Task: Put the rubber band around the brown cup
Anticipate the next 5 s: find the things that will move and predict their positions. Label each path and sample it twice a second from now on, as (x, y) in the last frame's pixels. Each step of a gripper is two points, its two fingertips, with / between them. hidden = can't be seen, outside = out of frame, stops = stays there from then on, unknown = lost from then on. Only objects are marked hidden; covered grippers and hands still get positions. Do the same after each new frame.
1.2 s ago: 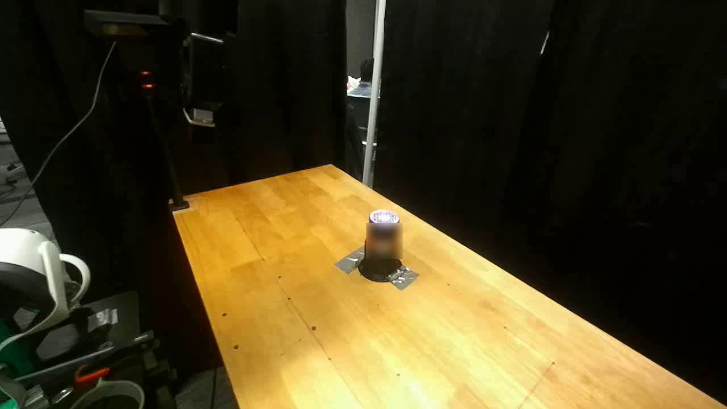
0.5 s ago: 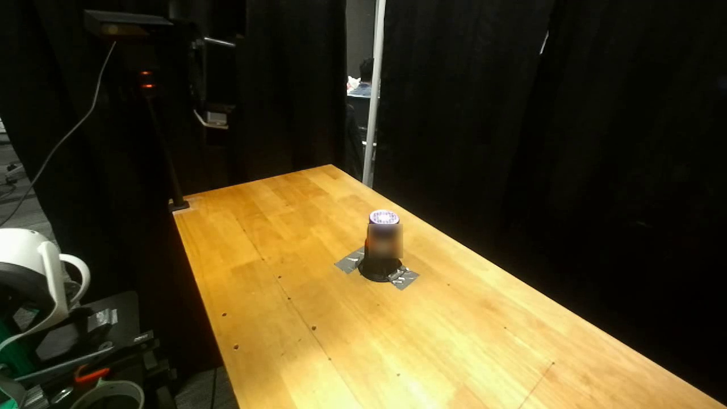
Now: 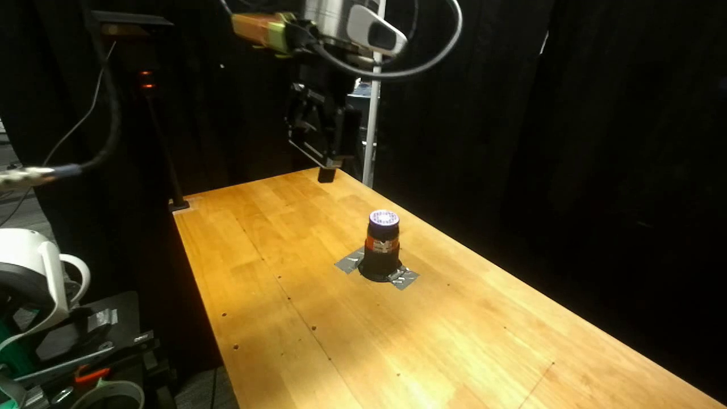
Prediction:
rubber band: (311, 155) (362, 182) (383, 197) (399, 210) (389, 217) (380, 223) (376, 229) (375, 231) (374, 233) stops
gripper: (325, 181)/(296, 157) (376, 206)/(345, 182) (407, 220)/(376, 198) (411, 231)/(382, 209) (399, 236)/(371, 214) (392, 243)/(363, 225) (387, 247)/(357, 229) (380, 251)/(351, 233) (372, 254)/(356, 244) (355, 259)/(351, 257) (361, 257)/(356, 254)

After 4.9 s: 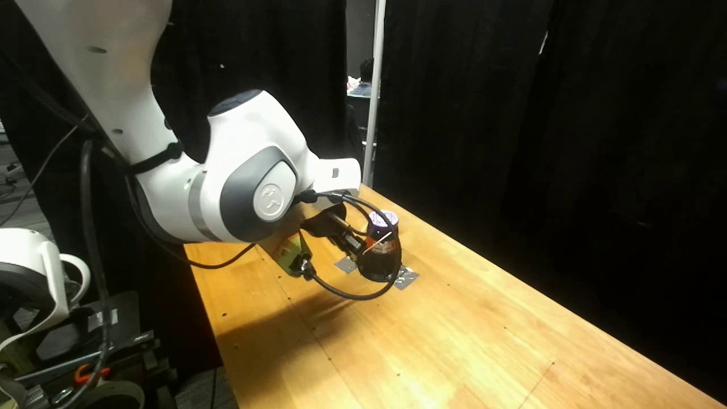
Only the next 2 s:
gripper: (358, 259)/(354, 256) (335, 261)/(331, 257) (329, 250)/(325, 247) (338, 224)/(335, 222) (340, 240)/(330, 234)

